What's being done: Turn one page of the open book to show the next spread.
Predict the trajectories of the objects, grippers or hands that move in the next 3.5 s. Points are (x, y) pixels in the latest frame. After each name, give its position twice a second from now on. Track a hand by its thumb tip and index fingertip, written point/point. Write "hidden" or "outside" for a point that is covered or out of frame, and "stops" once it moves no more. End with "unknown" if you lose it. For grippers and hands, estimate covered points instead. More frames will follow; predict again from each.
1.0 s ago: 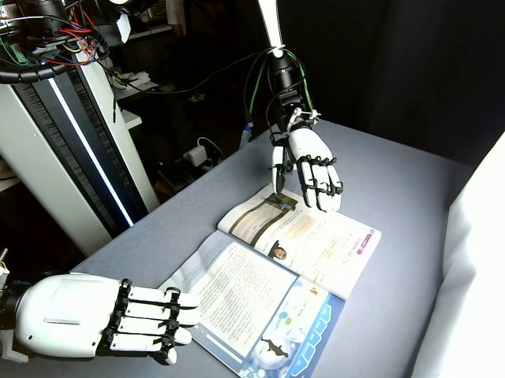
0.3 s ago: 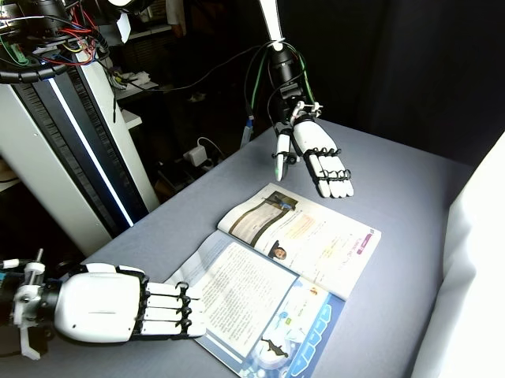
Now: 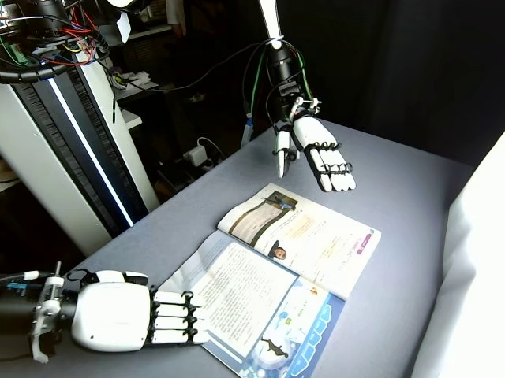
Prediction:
book page with blue illustrated border: (252, 308) (264, 298) (285, 265) (299, 240) (304, 237) (303, 238) stops
left white robot hand: (147, 280)/(204, 300) (160, 274)/(219, 291) (193, 246)/(251, 254) (224, 204)/(276, 203) (225, 169)/(281, 157) (203, 188)/(263, 183) (181, 208)/(245, 210) (164, 223)/(231, 231)
right white robot hand: (281, 177)/(328, 191) (282, 172)/(331, 183) (290, 172)/(328, 184) (293, 172)/(327, 186) (289, 168)/(324, 189) (286, 167)/(326, 184) (283, 166)/(328, 179) (281, 165)/(329, 176)

